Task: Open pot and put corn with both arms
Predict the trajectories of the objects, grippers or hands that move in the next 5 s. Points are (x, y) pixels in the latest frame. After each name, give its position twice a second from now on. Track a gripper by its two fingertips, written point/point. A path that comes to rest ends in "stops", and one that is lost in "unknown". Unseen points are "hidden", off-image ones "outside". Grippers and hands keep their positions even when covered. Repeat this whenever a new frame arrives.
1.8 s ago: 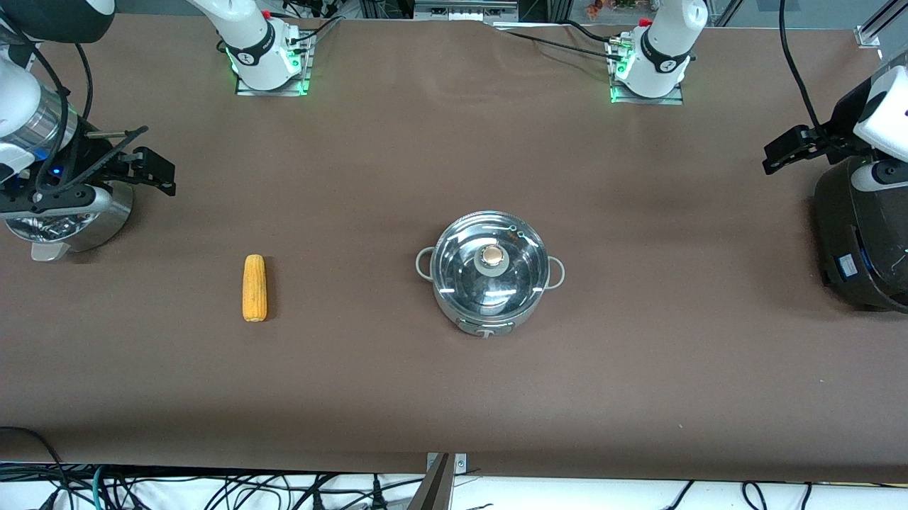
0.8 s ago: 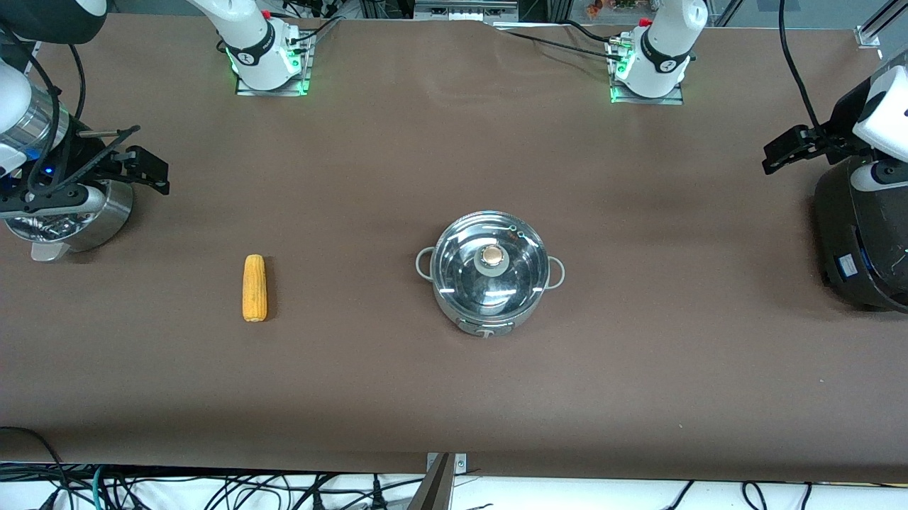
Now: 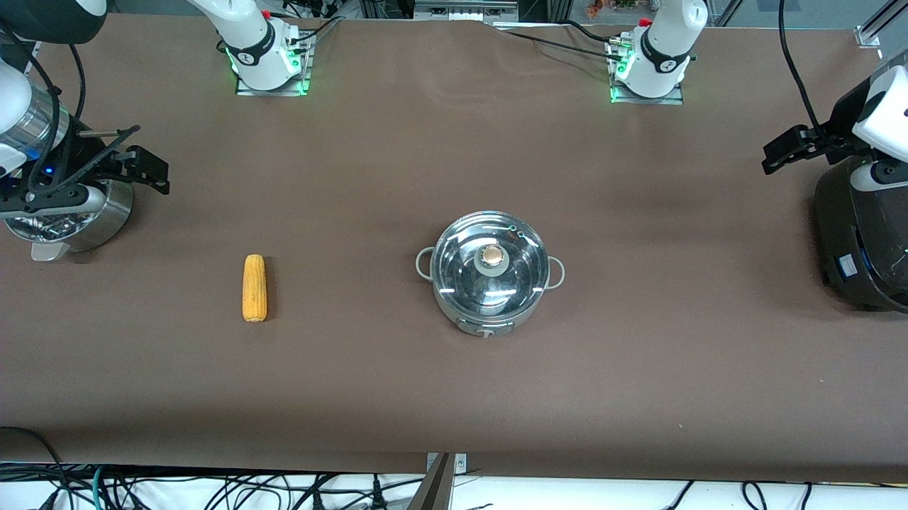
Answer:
robot's left gripper: (766, 168)/(826, 158) (759, 175)/(817, 166) (719, 185)/(771, 179) (571, 203)/(621, 196) (487, 218)/(532, 218) (471, 239)/(515, 240) (467, 249)/(510, 251) (471, 252)/(510, 253) (474, 253)/(508, 255) stops
robot's right gripper: (106, 194)/(164, 190) (106, 194)/(164, 189) (106, 194)/(164, 189) (96, 195)/(154, 191) (118, 222)/(171, 219) (169, 293)/(213, 290) (227, 305)/(265, 300) (233, 297)/(271, 292) (234, 293)/(271, 289) (235, 290)/(271, 285) (246, 289)/(263, 287)

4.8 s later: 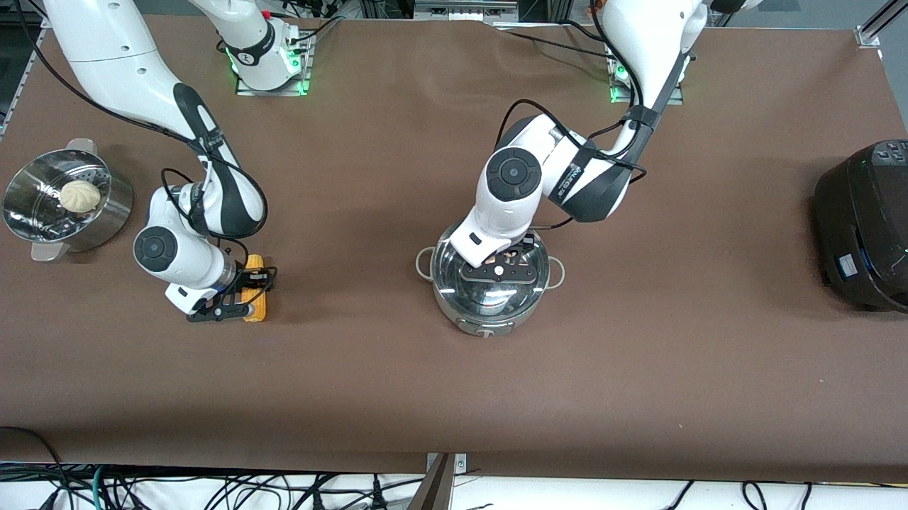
yellow corn cob: (254, 288) (242, 286) (229, 285) (253, 277) (368, 255) (443, 252) (480, 252) (484, 264) (482, 268) (480, 272) (487, 275)
glass pot lid with knob: (491, 264) (514, 267) (536, 271) (625, 267) (709, 251) (719, 265) (698, 271) (691, 276) stops
robot's left gripper: (480, 254)/(503, 255) (482, 254)/(504, 255) (509, 257)/(533, 256) (618, 262)/(644, 260) (716, 240)/(742, 238) (715, 258)/(736, 257) (695, 264)/(715, 263) (709, 259)/(749, 256) (767, 209)/(819, 202) (772, 201)/(827, 191) (780, 203)/(835, 192)
robot's right gripper: (243, 289)/(266, 287) (246, 290)/(263, 288) (231, 290)/(245, 288) (229, 280)/(245, 277) (372, 253)/(388, 253) (437, 250)/(452, 251) (474, 249)/(489, 249) (478, 262)/(492, 263) (462, 264)/(503, 264) (367, 264)/(416, 259) (154, 254)/(208, 251)

